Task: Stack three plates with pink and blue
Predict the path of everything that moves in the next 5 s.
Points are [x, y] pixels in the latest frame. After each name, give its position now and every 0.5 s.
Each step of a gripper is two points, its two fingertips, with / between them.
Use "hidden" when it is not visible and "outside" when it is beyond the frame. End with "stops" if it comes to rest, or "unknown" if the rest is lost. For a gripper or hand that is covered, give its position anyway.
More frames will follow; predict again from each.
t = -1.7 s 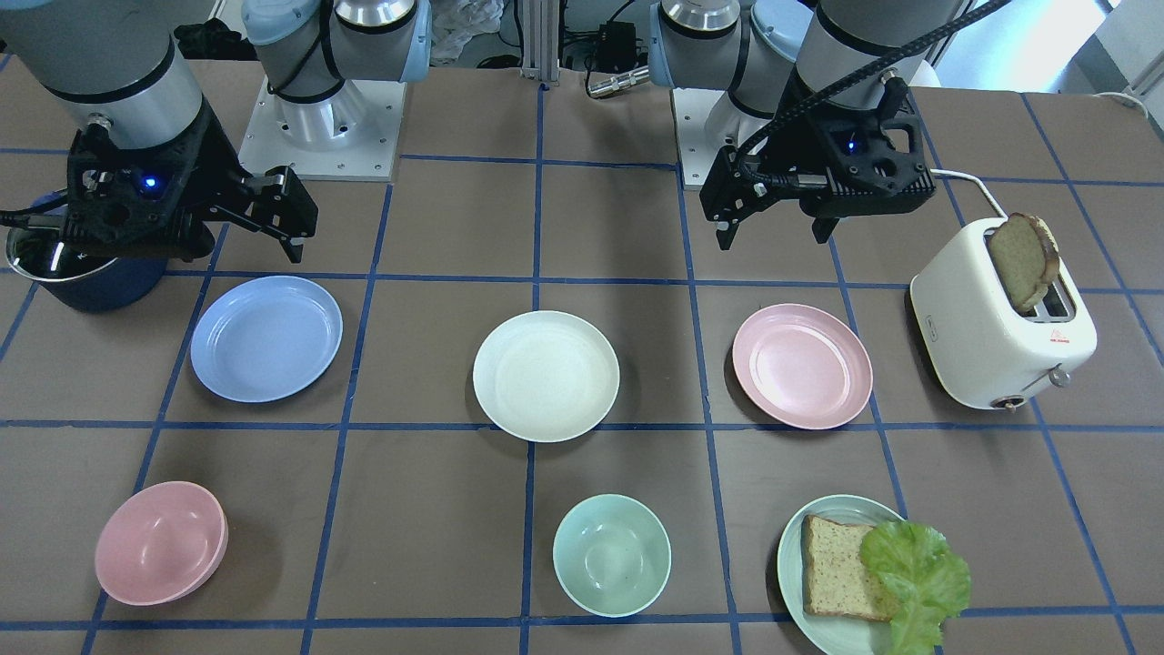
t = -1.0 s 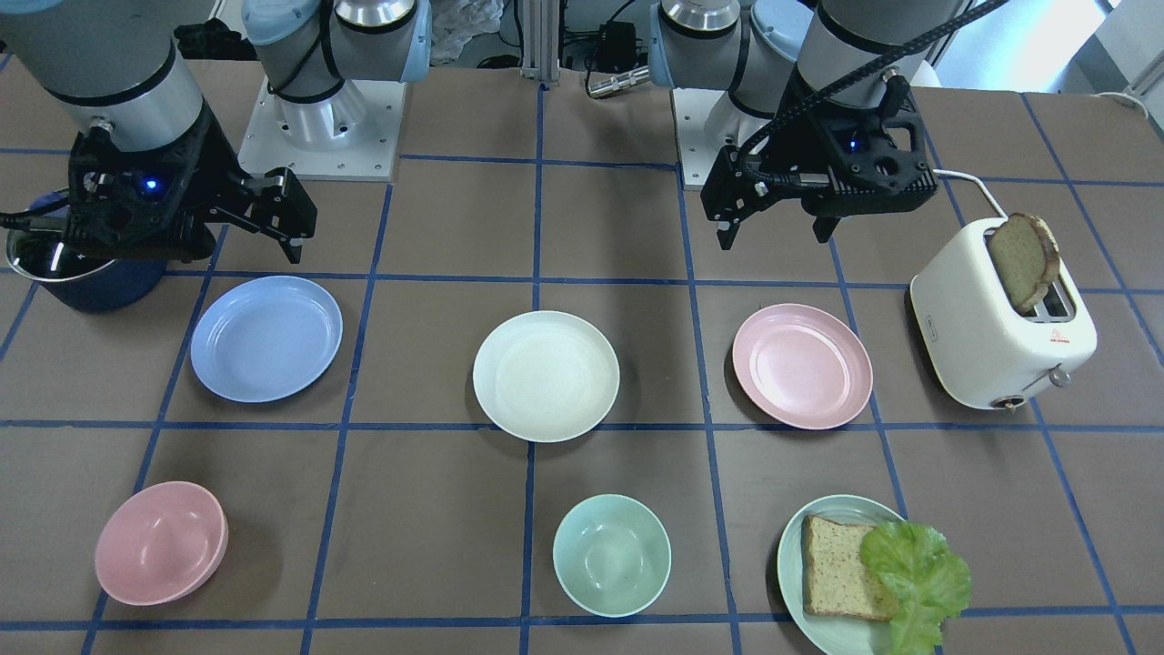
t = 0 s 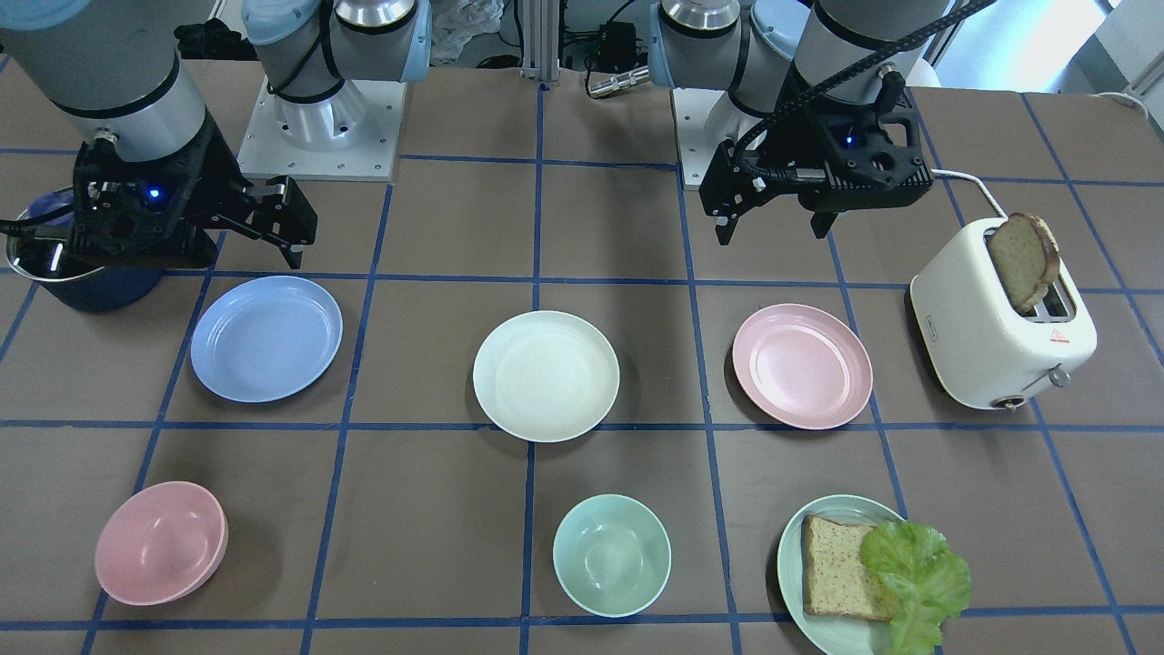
pink plate: [802, 366] [802, 366] [802, 366] [802, 366] [802, 366] [802, 366] [802, 366] [802, 366] [791, 366] [778, 367] [740, 370]
robot's left gripper: [812, 233]/[725, 239] [811, 232]/[724, 239] [811, 232]/[723, 238] [811, 229]/[723, 236] [804, 240]/[721, 247] [785, 286]/[715, 296] [774, 329]/[712, 337] [768, 355]/[708, 361] [742, 364]/[727, 365] [726, 363]/[723, 363] [677, 358]/[674, 358]
robot's right gripper: [293, 260]/[197, 259] [293, 261]/[197, 260] [286, 264]/[189, 263] [281, 266]/[185, 264] [213, 278]/[121, 275] [175, 301]/[88, 302] [197, 324]/[118, 330] [196, 320]/[123, 330] [192, 323]/[123, 333] [212, 323]/[157, 329] [220, 325]/[186, 329]

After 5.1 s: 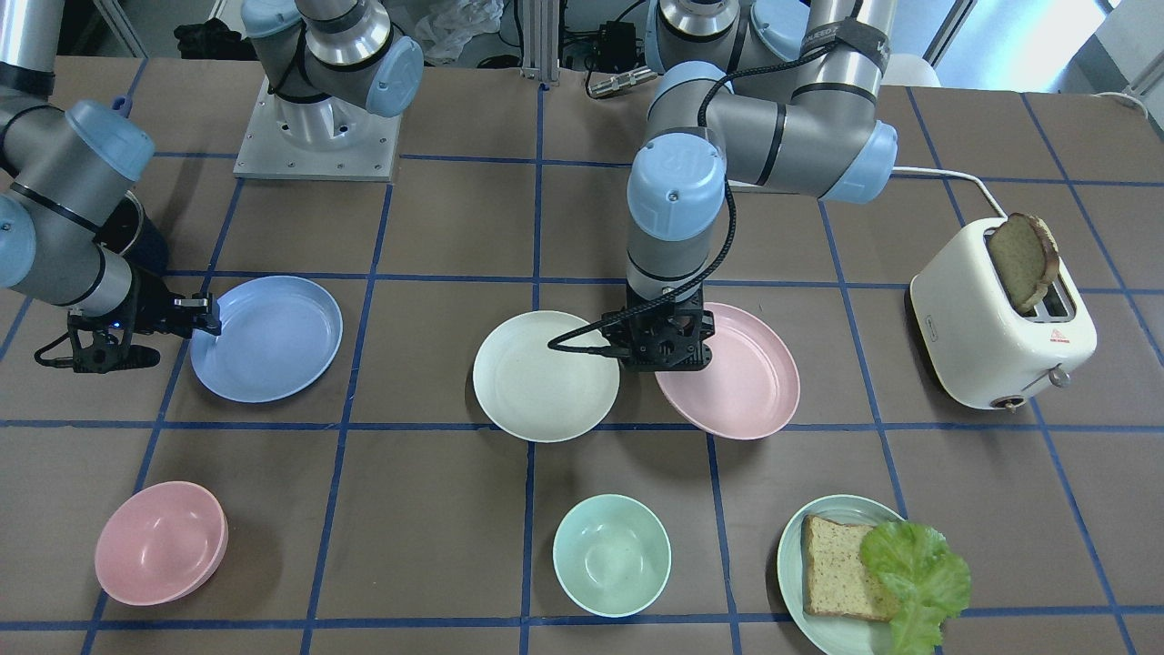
pink plate: [727, 371] [619, 366] [560, 367] [545, 371] stops
blue plate: [266, 338] [270, 338] [272, 335] [261, 343] [260, 347] [288, 355] [334, 365] [384, 372] [436, 376] [477, 371] [516, 368]
robot's left gripper: [662, 360]/[658, 360] [551, 360]/[548, 361] [478, 363]/[475, 363] [487, 364]/[469, 365] [574, 363]/[503, 367] [723, 316]/[636, 324] [788, 260]/[702, 270] [820, 253]/[735, 263] stops
robot's right gripper: [221, 327]/[192, 330] [216, 331]/[201, 333] [208, 334]/[206, 335] [191, 340]/[189, 341] [183, 336]/[180, 336] [217, 341]/[215, 340] [275, 343]/[273, 343] [333, 343]/[330, 342] [390, 336]/[388, 335] [428, 328]/[426, 328] [465, 333]/[462, 332]

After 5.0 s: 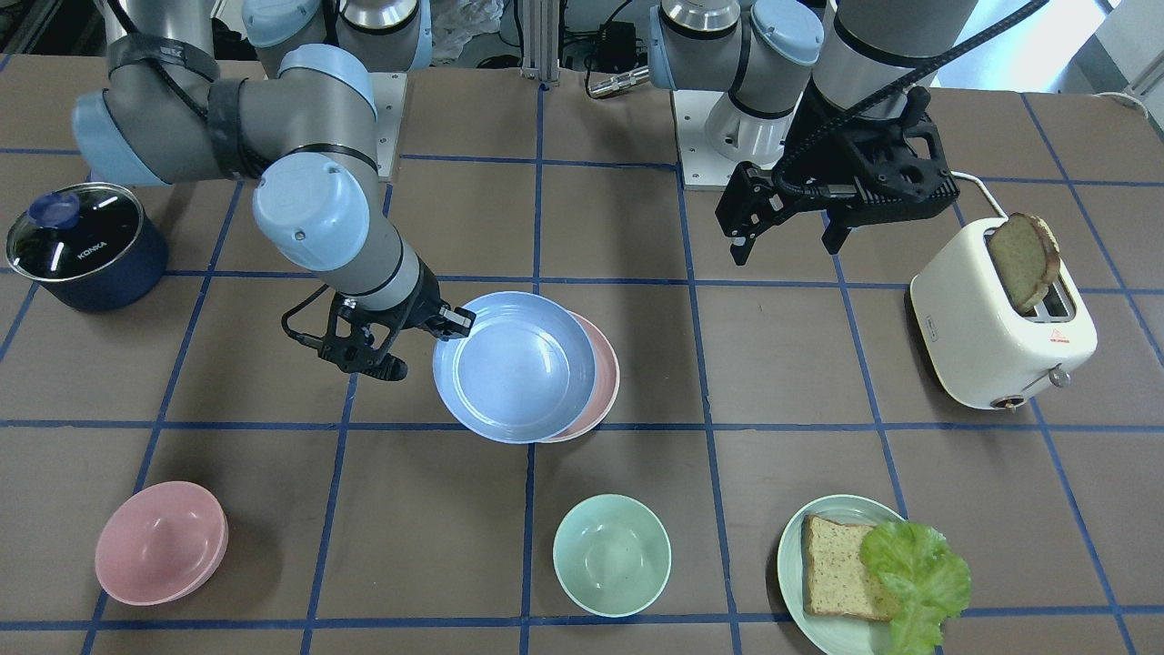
blue plate: [515, 368] [531, 372] [546, 377] stops
robot's right gripper: [463, 333]/[461, 332] [479, 341]/[477, 340] [483, 343]/[481, 342] [485, 342]/[482, 341] [484, 342]/[482, 341] [482, 341]/[480, 340] [480, 339]/[477, 339] [479, 338]/[477, 337] [489, 349]/[457, 337] [485, 366]/[442, 350] [430, 374]/[378, 365]

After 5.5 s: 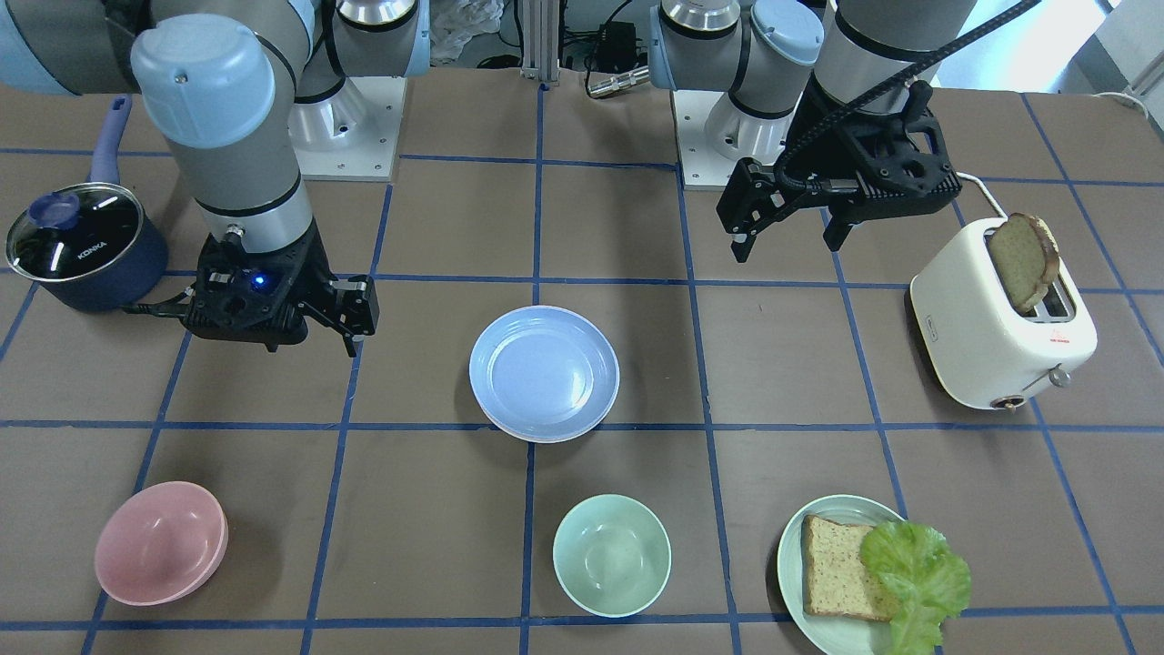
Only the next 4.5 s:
robot's right gripper: [354, 350]/[284, 345] [335, 294]/[251, 289] [348, 252]/[259, 249] stops

